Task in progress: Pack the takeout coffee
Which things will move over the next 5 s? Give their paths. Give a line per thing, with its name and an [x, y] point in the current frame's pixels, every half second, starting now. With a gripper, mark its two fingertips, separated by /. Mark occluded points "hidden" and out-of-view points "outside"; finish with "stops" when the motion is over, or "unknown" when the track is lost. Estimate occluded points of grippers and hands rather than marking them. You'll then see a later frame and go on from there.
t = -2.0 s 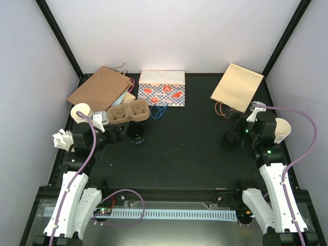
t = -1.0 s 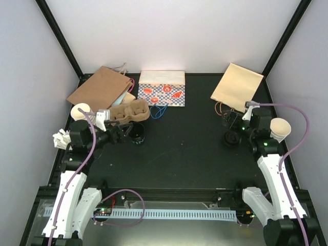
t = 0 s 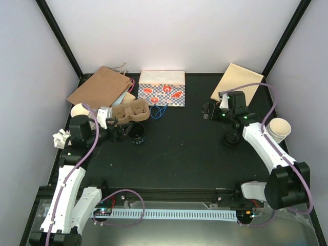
cream paper bag with orange handles: [237, 88] [237, 88] [237, 88] [237, 88] [237, 88] [237, 88] [236, 89] [224, 93] [198, 97] [173, 109] [171, 120]
robot's left gripper: [118, 120]/[132, 124] [119, 122]/[133, 126] [119, 122]/[133, 126] [119, 122]/[133, 126] [120, 123]/[133, 127] [120, 123]/[134, 127] [120, 123]/[134, 127] [120, 123]/[134, 127] [115, 125]/[130, 126] [124, 126]/[136, 127] [142, 134]/[153, 136]
robot's right gripper: [200, 110]/[215, 113] [191, 105]/[207, 107] [193, 99]/[207, 101] [202, 98]/[217, 99] [209, 108]/[223, 107] [214, 114]/[225, 113] [218, 113]/[218, 113] [204, 102]/[204, 102] [186, 97]/[186, 97] [163, 118]/[163, 118] [164, 125]/[171, 122]

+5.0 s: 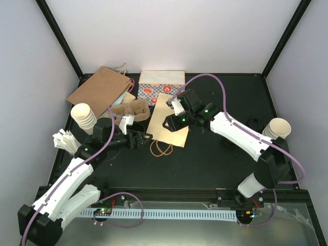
robot's left gripper: [141, 134]/[152, 136] [145, 140]/[157, 142] [145, 147]/[158, 149] [143, 147]/[156, 148] [136, 148]/[150, 147] [133, 149]/[147, 148] [132, 149]/[147, 148] [132, 150]/[147, 150] [140, 150]/[153, 151] [148, 147]/[156, 147] [150, 143]/[155, 138]
robot's right gripper: [164, 125]/[170, 122] [171, 137]/[178, 134] [175, 131]/[185, 125] [166, 146]/[173, 138] [160, 150]/[165, 142] [158, 156]/[162, 147] [160, 161]/[164, 153] [160, 153]/[160, 153] [162, 141]/[162, 141] [163, 140]/[163, 140] [161, 145]/[161, 145]

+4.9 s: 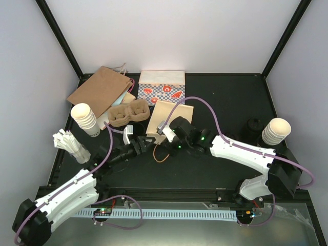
cream paper bag with orange handles: [169, 125] [169, 127] [168, 128] [167, 127] [167, 132] [168, 133] [167, 133] [167, 133] [177, 131] [188, 128] [195, 116]
robot's left gripper: [149, 143]/[155, 139] [155, 145]/[159, 138] [159, 145]/[160, 143] [159, 140]/[159, 140] [160, 131]/[160, 131] [163, 127]/[163, 127] [166, 128]/[166, 128] [167, 128]/[168, 128] [160, 122]/[167, 124] [135, 126]/[145, 129] [133, 141]/[145, 141]
robot's right gripper: [162, 144]/[162, 144] [160, 148]/[160, 148] [159, 152]/[160, 151] [165, 146]/[169, 141] [179, 136]/[185, 130] [173, 144]/[180, 133] [168, 143]/[174, 132] [169, 138]/[171, 135] [179, 119]/[179, 119] [192, 102]/[192, 102] [199, 93]/[199, 93]

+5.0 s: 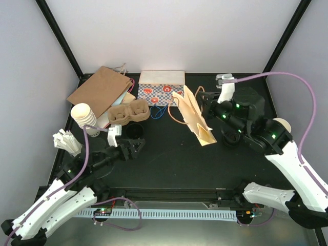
cream paper bag with orange handles: [195, 116] [192, 132] [192, 137] [197, 140] [198, 141] [197, 141] [197, 141] [195, 140] [187, 136] stops
robot's left gripper: [133, 141]/[145, 141] [135, 142]/[148, 142] [137, 142]/[150, 143] [142, 144]/[155, 145] [155, 144]/[166, 145] [161, 138]/[170, 141] [164, 134]/[173, 136] [173, 132]/[175, 133] [174, 122]/[174, 122] [179, 127]/[179, 127] [180, 128]/[180, 128]
robot's right gripper: [199, 93]/[199, 93] [194, 102]/[194, 102] [194, 111]/[194, 111] [200, 116]/[200, 116] [201, 117]/[201, 117] [201, 117]/[201, 117] [200, 116]/[200, 116] [198, 117]/[198, 117] [191, 113]/[197, 114] [181, 107]/[190, 108] [177, 105]/[182, 107]

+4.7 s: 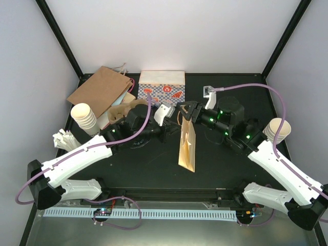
cream paper bag with orange handles: [188, 140] [189, 135] [191, 130] [191, 128] [190, 130] [188, 133] [187, 133] [185, 134] [185, 134] [186, 133] [188, 132]
robot's left gripper: [180, 127]/[180, 127] [179, 127]/[180, 128] [158, 128]/[169, 133] [156, 141]/[167, 143] [163, 143]/[172, 144] [171, 146]/[177, 146] [174, 146]/[178, 145] [175, 142]/[178, 142] [177, 141]/[179, 140] [178, 140]/[178, 140] [175, 141]/[175, 141]
robot's right gripper: [178, 104]/[185, 106] [179, 106]/[179, 106] [185, 105]/[185, 105] [185, 104]/[185, 104] [186, 107]/[186, 107] [186, 109]/[186, 109] [185, 110]/[185, 110] [184, 112]/[184, 112] [184, 112]/[184, 112] [184, 113]/[184, 113] [196, 107]/[196, 107]

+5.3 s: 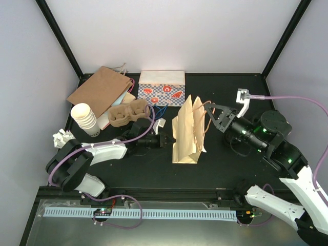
cream paper bag with orange handles: [189, 131] [190, 131] [192, 132] [213, 130] [214, 128] [193, 124] [200, 131] [204, 130] [204, 129] [203, 131] [200, 129]
robot's left gripper: [175, 141]/[175, 141] [173, 141]/[173, 141] [170, 139]/[170, 139] [160, 143]/[167, 145] [157, 137]/[166, 141] [161, 117]/[171, 130] [174, 99]/[184, 117] [187, 88]/[195, 108] [188, 88]/[196, 108] [167, 95]/[179, 113] [140, 104]/[158, 115]
robot's right gripper: [207, 104]/[207, 104] [214, 106]/[214, 106] [218, 107]/[218, 107] [218, 114]/[218, 114] [205, 110]/[205, 110] [200, 108]/[200, 108] [203, 107]/[203, 107] [205, 107]/[205, 107] [206, 107]/[206, 107] [204, 107]/[204, 107] [197, 106]/[197, 106]

